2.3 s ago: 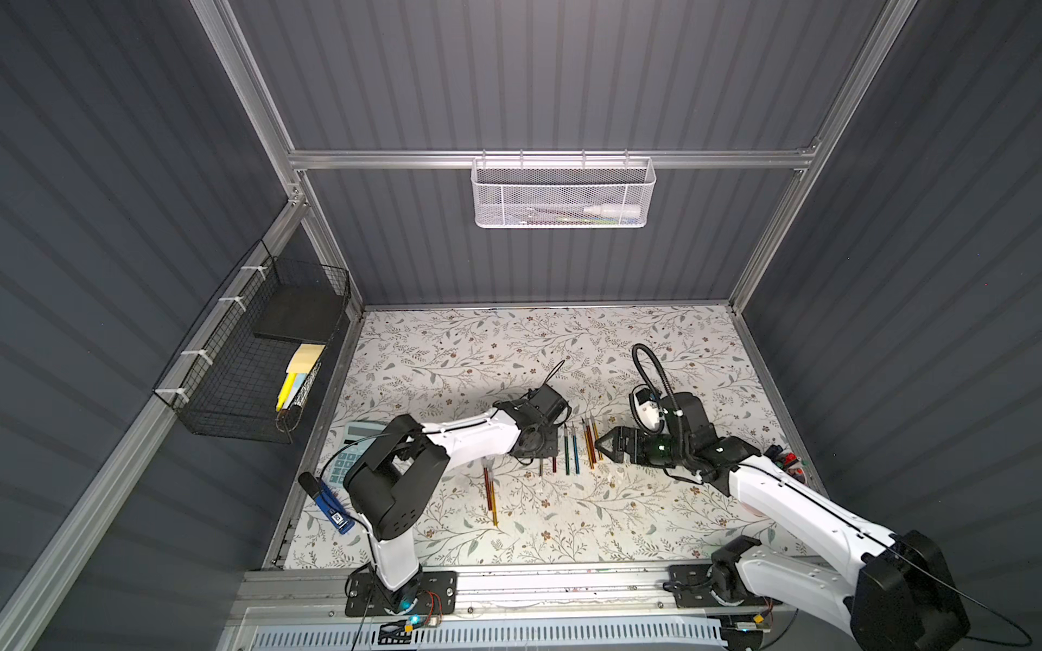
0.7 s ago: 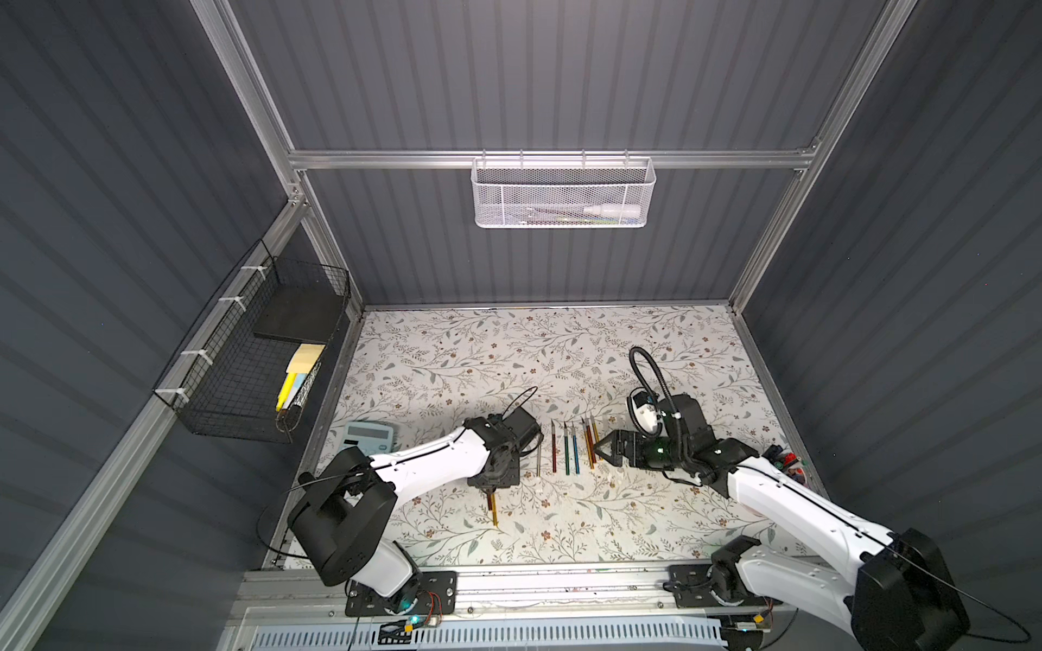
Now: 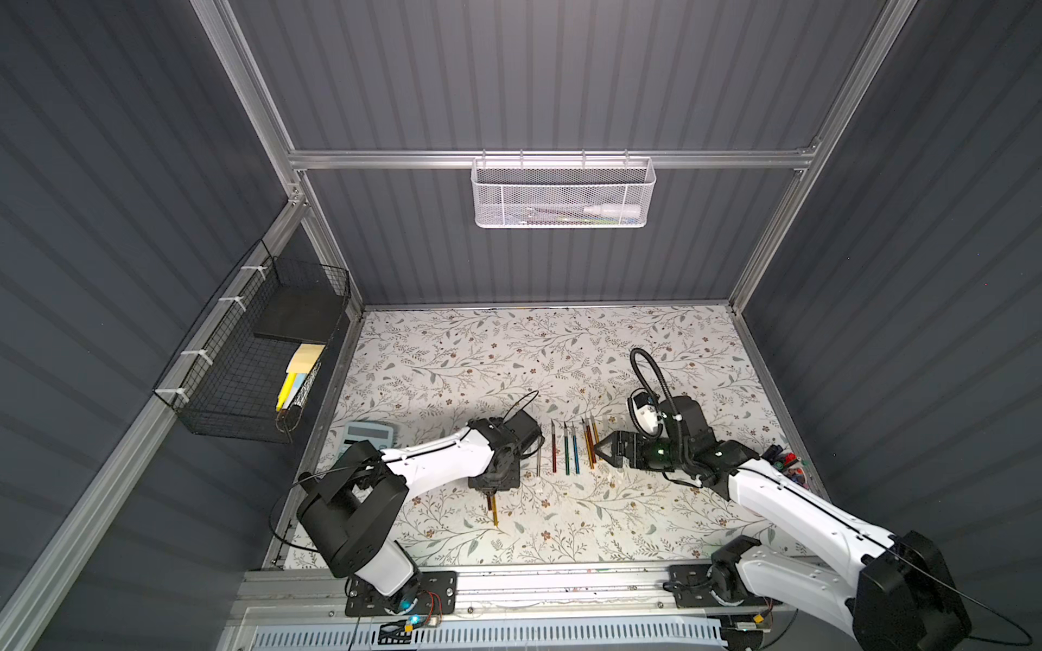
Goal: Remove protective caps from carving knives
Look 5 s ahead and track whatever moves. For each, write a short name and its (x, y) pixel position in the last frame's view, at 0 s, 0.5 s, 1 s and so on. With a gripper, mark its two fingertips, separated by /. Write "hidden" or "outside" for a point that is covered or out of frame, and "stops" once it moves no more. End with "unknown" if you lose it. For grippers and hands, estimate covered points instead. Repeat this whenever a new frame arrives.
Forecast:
gold carving knife: (493, 501) (495, 501) (512, 494) (553, 475) (574, 468) (581, 467) (584, 467) stops
left gripper: (487, 493)/(498, 493) (492, 493)/(498, 493) (510, 482)/(516, 482) (553, 459)/(559, 457) (577, 451)/(580, 444) (584, 451)/(587, 444) (586, 454)/(589, 447) (587, 461)/(591, 455) (590, 464)/(594, 457) (594, 465)/(599, 458) (598, 463)/(603, 456)
right gripper: (593, 448)/(614, 467) (593, 449)/(615, 470) (592, 446)/(614, 467) (590, 436)/(608, 456) (588, 431)/(601, 447) (584, 432)/(593, 442) (583, 432)/(589, 439) (586, 432)/(590, 438) (590, 434)/(594, 439) (595, 433)/(598, 438) (598, 431)/(602, 436)

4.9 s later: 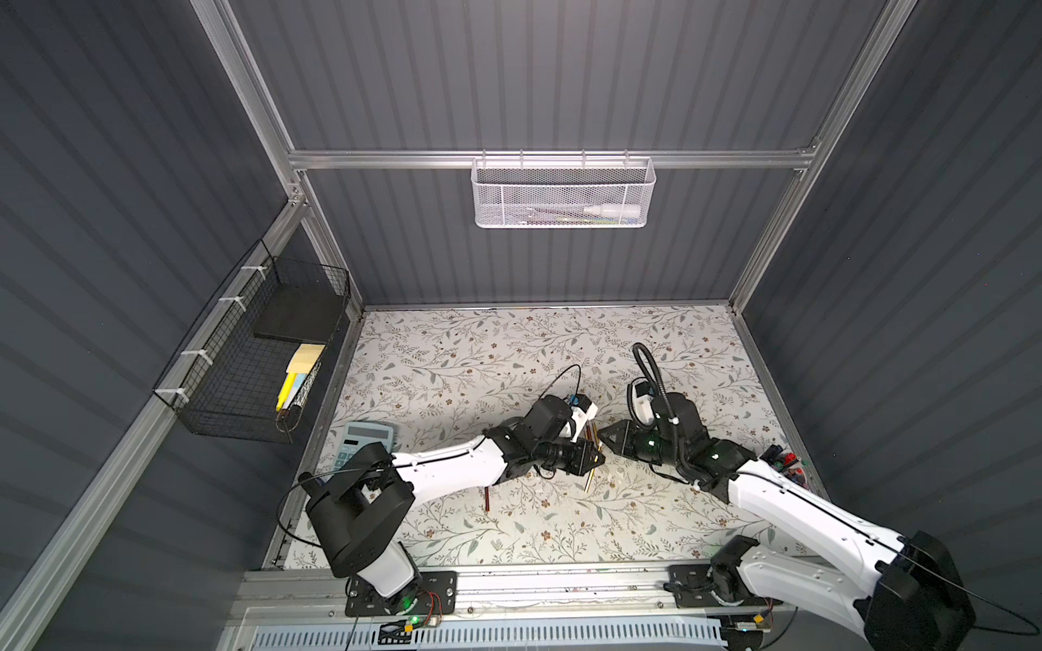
gold carving knife: (591, 464) (594, 462) (583, 481) (559, 476) (531, 461) (529, 459) stops
left gripper: (597, 464)/(602, 457) (602, 459)/(607, 452) (588, 480)/(593, 473) (561, 476)/(567, 472) (529, 464)/(536, 462) (526, 464)/(532, 462) stops
right gripper: (597, 431)/(601, 436) (602, 428)/(606, 433) (619, 405)/(622, 410) (622, 415)/(625, 420) (619, 438)/(622, 443) (612, 449)/(617, 454) (612, 449)/(618, 455) (612, 445)/(619, 456) (606, 441)/(618, 458) (596, 440)/(614, 461) (596, 443)/(615, 464)

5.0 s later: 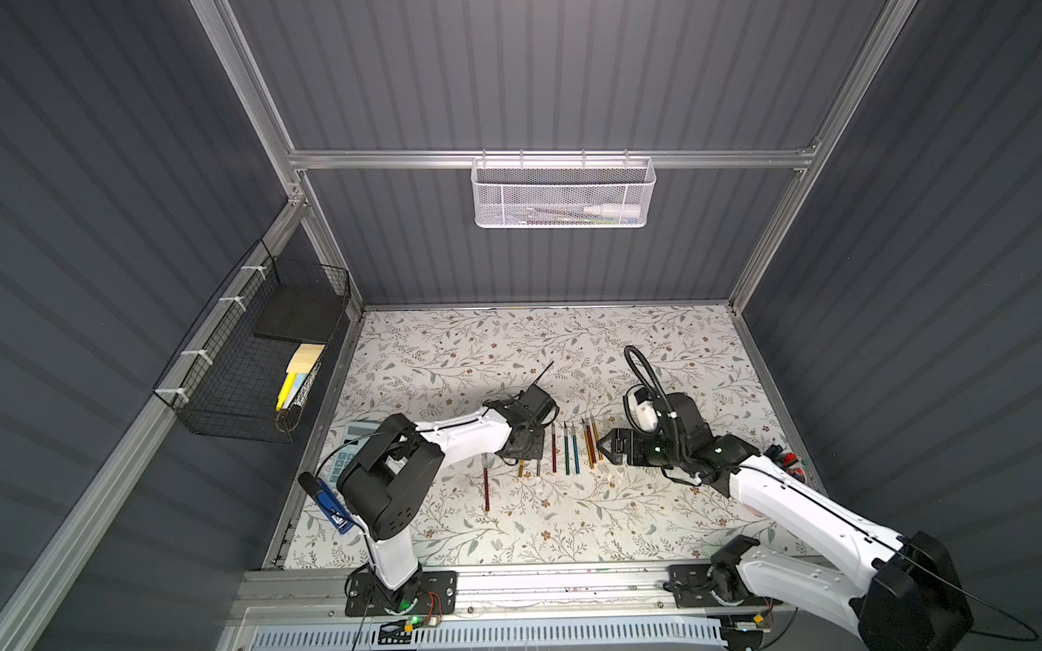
red carving knife: (485, 487) (485, 487) (485, 487) (485, 487) (485, 487) (485, 487) (485, 487) (492, 480) (503, 470) (546, 453) (558, 452)
left gripper: (521, 457)/(527, 457) (521, 457)/(530, 457) (519, 457)/(532, 457) (503, 464)/(517, 464) (487, 471)/(503, 471) (481, 478)/(495, 478) (482, 485)/(491, 485) (489, 481)/(496, 481) (500, 470)/(507, 470) (545, 448)/(549, 442) (558, 447)/(561, 441)
right gripper: (596, 443)/(615, 464) (596, 444)/(615, 465) (596, 444)/(615, 465) (593, 444)/(612, 465) (589, 443)/(609, 464) (586, 444)/(606, 465) (584, 447)/(603, 466) (582, 446)/(602, 466) (581, 445)/(601, 464) (573, 430)/(591, 450) (564, 421)/(578, 436)

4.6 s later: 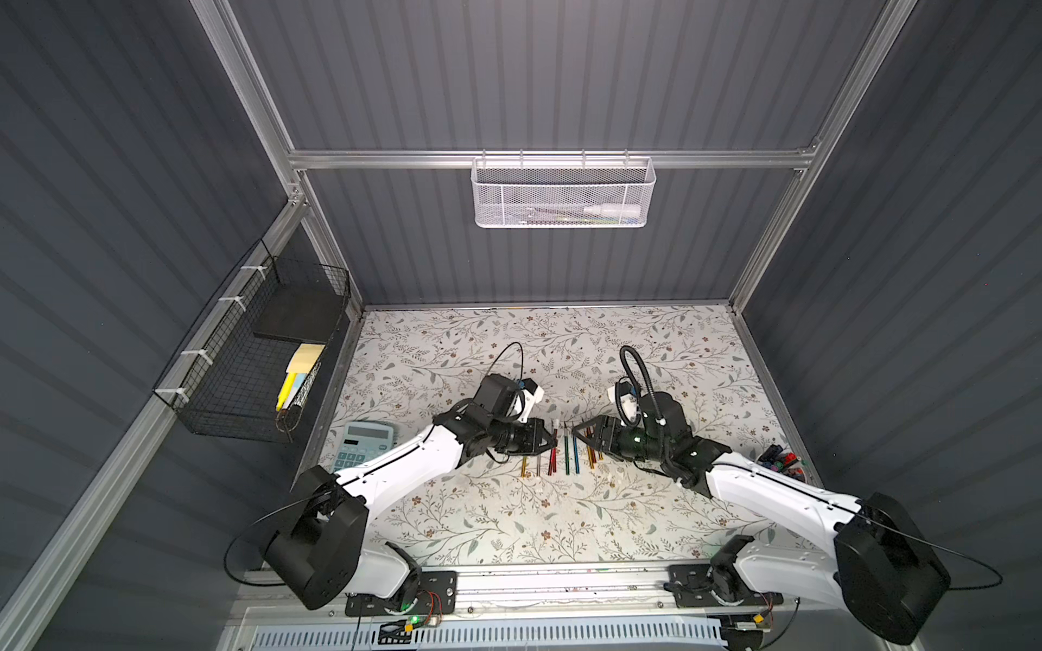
red carving knife: (552, 451) (558, 452) (562, 454) (560, 454) (560, 456) (560, 456) (560, 456) (563, 458) (568, 470) (569, 484) (556, 473)
left gripper: (552, 444)/(555, 438) (558, 448)/(562, 441) (562, 449)/(565, 443) (563, 449)/(566, 443) (563, 451)/(568, 444) (563, 451)/(568, 444) (563, 451)/(568, 444) (566, 455)/(571, 448) (571, 468)/(576, 462) (574, 483)/(579, 476) (560, 473)/(564, 467)
right gripper: (571, 428)/(589, 448) (563, 420)/(576, 435) (560, 420)/(571, 431) (560, 420)/(570, 430) (560, 420)/(568, 430) (559, 420)/(565, 426) (558, 420)/(562, 425) (562, 421)/(566, 426) (579, 416)/(582, 421) (600, 405)/(603, 410) (611, 420)/(614, 425)

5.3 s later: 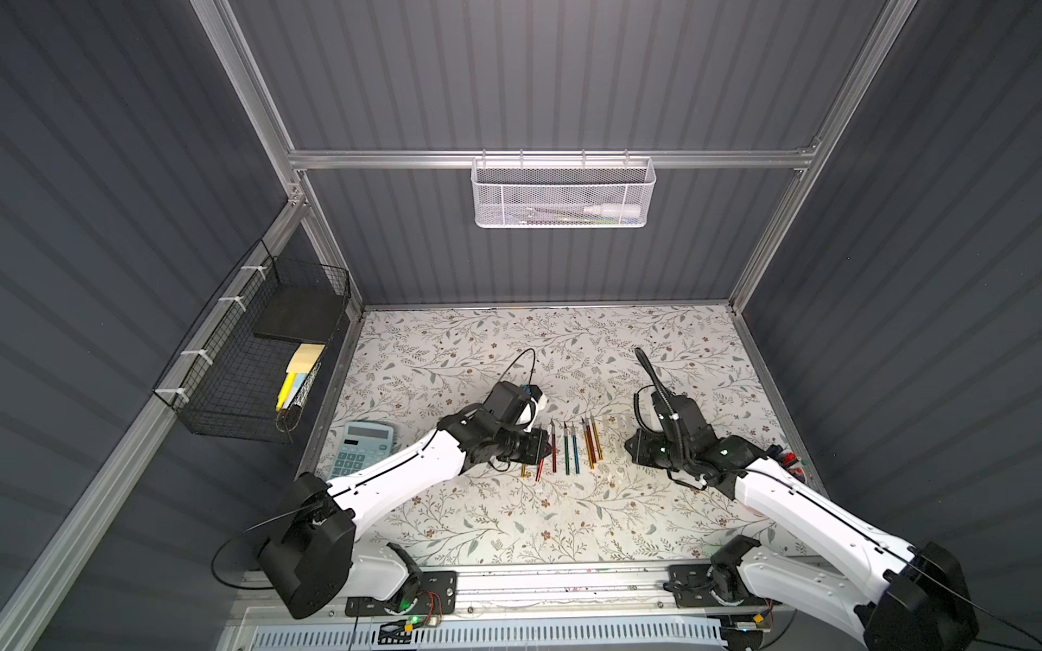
red carving knife: (541, 456) (536, 452) (534, 452) (533, 452) (533, 452) (531, 453) (520, 452) (501, 451) stops
left gripper: (542, 456)/(547, 451) (536, 452)/(542, 448) (534, 454)/(541, 449) (533, 454)/(540, 449) (533, 454)/(539, 449) (531, 454)/(538, 449) (519, 453)/(526, 449) (499, 452)/(506, 450) stops
right gripper: (624, 443)/(627, 448) (620, 465)/(625, 470) (611, 457)/(615, 462) (609, 456)/(615, 462) (607, 455)/(614, 461) (609, 445)/(618, 458) (603, 436)/(620, 461) stops

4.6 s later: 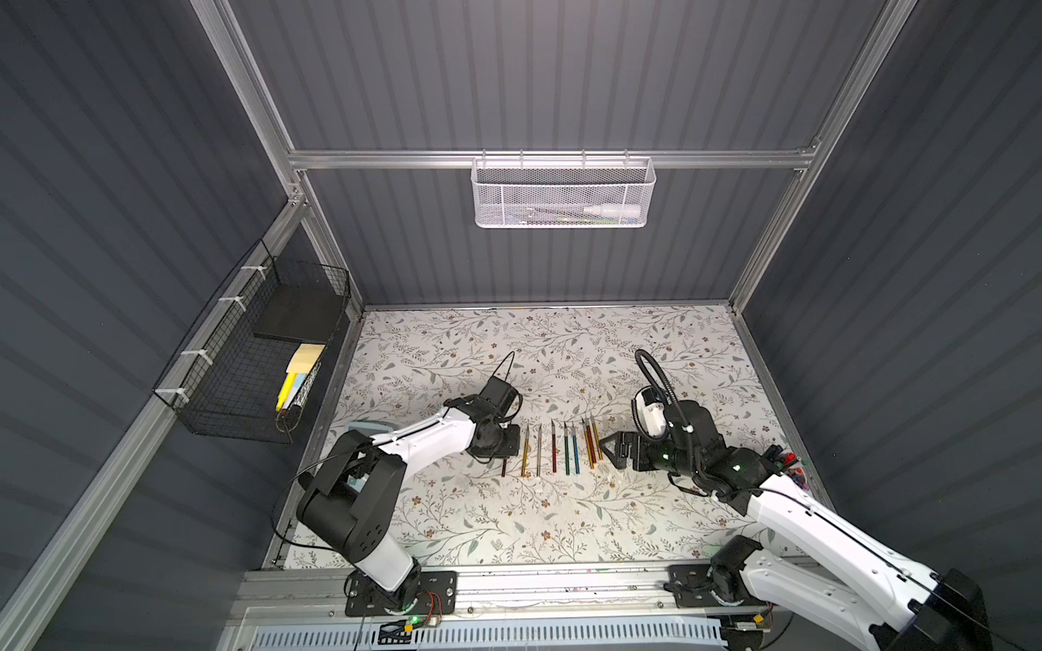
left gripper: (503, 454)/(510, 454) (505, 454)/(512, 454) (506, 455)/(513, 455) (507, 456)/(514, 456) (508, 455)/(517, 455) (508, 453)/(522, 453) (508, 442)/(528, 442) (484, 424)/(510, 424) (438, 417)/(467, 419) (389, 416)/(430, 418) (388, 410)/(444, 411)
right gripper: (597, 441)/(620, 469) (599, 440)/(620, 468) (599, 439)/(620, 467) (599, 439)/(620, 467) (599, 439)/(620, 467) (600, 439)/(621, 467) (605, 432)/(623, 462) (621, 415)/(633, 449) (639, 399)/(647, 439) (657, 395)/(668, 430) (668, 391)/(678, 426)

